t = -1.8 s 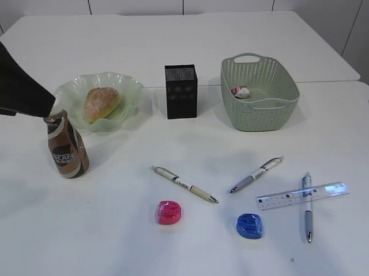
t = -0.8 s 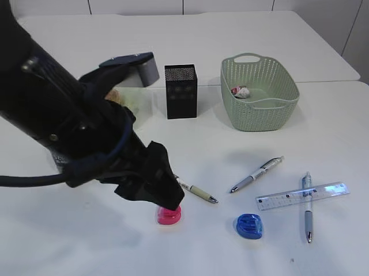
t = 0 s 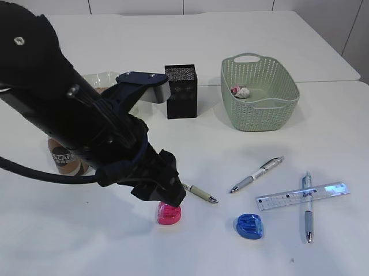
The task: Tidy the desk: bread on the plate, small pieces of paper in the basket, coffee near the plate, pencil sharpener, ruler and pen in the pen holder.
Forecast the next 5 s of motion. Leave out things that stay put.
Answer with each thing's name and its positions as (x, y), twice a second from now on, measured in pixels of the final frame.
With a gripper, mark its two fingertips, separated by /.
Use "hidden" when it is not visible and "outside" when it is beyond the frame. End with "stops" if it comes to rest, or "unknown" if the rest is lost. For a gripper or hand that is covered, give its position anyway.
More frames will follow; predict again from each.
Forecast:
robot's left gripper: (154, 186)/(178, 197) (153, 187)/(177, 199) (149, 186)/(172, 199) (150, 195)/(170, 218) (154, 197)/(152, 233) (160, 202)/(157, 233) (176, 184)/(174, 211) (170, 197)/(167, 223) (170, 200)/(168, 226) (170, 198)/(167, 225) (169, 204)/(168, 225)

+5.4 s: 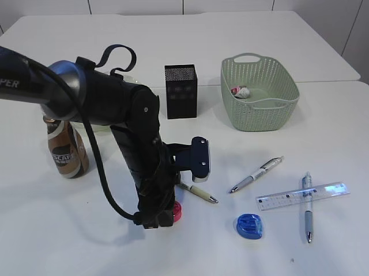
pink pencil sharpener: (170, 212) (184, 172) (186, 124) (183, 78) (182, 50) (176, 39) (174, 39) (171, 38) (166, 46) (162, 43) (167, 46)
robot's left gripper: (169, 208)/(168, 222) (181, 171)/(181, 185) (183, 126)/(189, 137) (178, 82)/(188, 89) (179, 53)/(191, 57) (172, 42)/(184, 45) (169, 32)/(182, 35) (167, 39)/(179, 42) (163, 49)/(176, 51) (159, 45)/(172, 46) (169, 45)/(182, 46)

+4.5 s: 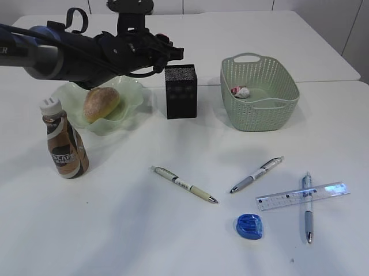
pink pencil sharpener: (162, 43) (168, 47) (173, 51) (176, 52) (176, 56) (176, 61) (176, 63) (176, 63) hidden hidden hidden
robot's left gripper: (159, 45)/(171, 46) (170, 45)/(182, 45) (174, 53)/(186, 53) (175, 54)/(187, 55) (174, 51)/(186, 52) (174, 60)/(186, 61) (174, 65)/(186, 65) (173, 65)/(186, 65) (171, 64)/(189, 66) (172, 49)/(191, 49) (183, 37)/(204, 39)

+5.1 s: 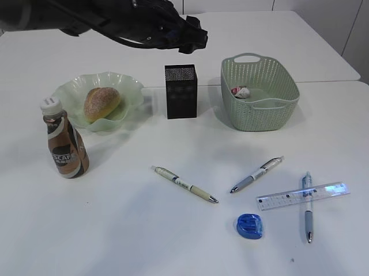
robot's left gripper: (184, 37)/(204, 40) (178, 53)/(197, 59) (132, 61)/(149, 66) (70, 57)/(91, 64) (32, 59)/(55, 68) outside/(17, 114) outside/(4, 145) outside/(0, 168) outside/(3, 164) outside/(5, 162) outside/(8, 158)
robot's right gripper: outside outside outside outside (361, 129)/outside (327, 165)/(345, 145) (315, 181)/(325, 156) (290, 193)/(291, 166) (272, 203)/(271, 178) (259, 203)/(259, 176) (268, 231)/(268, 201)

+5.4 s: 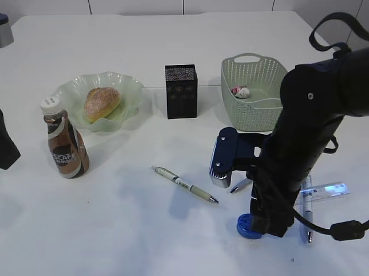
blue pencil sharpener: (250, 226) (250, 226) (250, 226) (250, 226) (250, 226) (250, 226) (250, 226) (249, 226) (248, 227) (247, 228) (242, 220)
robot's right gripper: (260, 227)/(261, 198) (259, 233)/(259, 203) (260, 236)/(258, 206) (258, 231)/(256, 201) (257, 237)/(256, 208) (257, 239)/(255, 210) (255, 243)/(254, 214) (254, 238)/(253, 217) stops

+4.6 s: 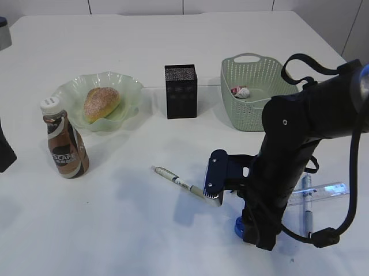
blue pencil sharpener: (247, 228) (241, 219) (224, 190) (188, 131) (166, 67) (177, 16) (186, 28) (194, 40) (190, 48) (183, 56) (186, 54)
robot's left gripper: outside/(4, 160) outside/(4, 160) outside/(4, 160) outside/(4, 159) outside/(5, 158) outside/(6, 157) outside/(7, 157) outside/(7, 157) outside/(7, 157) outside/(9, 155) outside/(10, 154)
robot's right gripper: (252, 238)/(252, 219) (252, 238)/(252, 219) (234, 209)/(235, 191) (199, 150)/(204, 136) (171, 83)/(182, 71) (179, 28)/(196, 22) (183, 38)/(199, 33) (197, 51)/(212, 47) (188, 54)/(203, 49) (184, 63)/(198, 59) (187, 60)/(201, 56)

